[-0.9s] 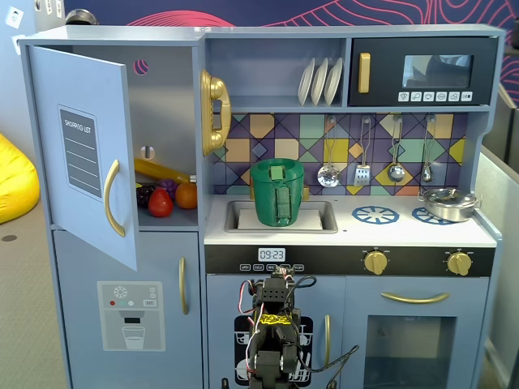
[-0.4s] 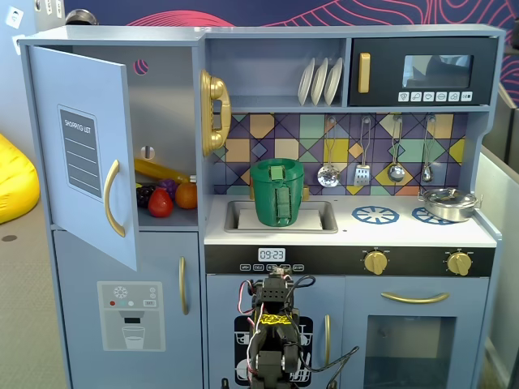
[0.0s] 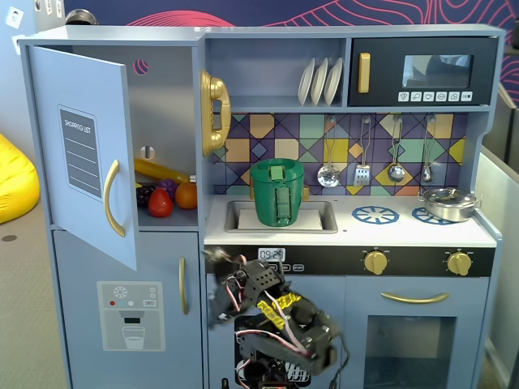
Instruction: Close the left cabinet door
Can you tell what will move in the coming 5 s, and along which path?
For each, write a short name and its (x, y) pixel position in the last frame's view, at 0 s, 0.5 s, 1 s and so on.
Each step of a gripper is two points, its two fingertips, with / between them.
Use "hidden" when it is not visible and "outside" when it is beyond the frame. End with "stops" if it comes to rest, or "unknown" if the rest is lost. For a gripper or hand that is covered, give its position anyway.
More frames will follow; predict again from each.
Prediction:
blue cabinet door with shopping list and gold handle: (86, 151) (86, 151) (86, 151) (89, 150) (107, 142) (116, 135) stops
black robot gripper: (210, 318)/(210, 327) (105, 306)/(103, 317) (60, 274)/(57, 285) (73, 262)/(68, 272) (132, 241)/(126, 247) (169, 228)/(165, 232) (186, 235)/(183, 240) (224, 276)/(223, 283) (265, 312)/(265, 320) (272, 324)/(272, 332) (272, 325)/(272, 333)

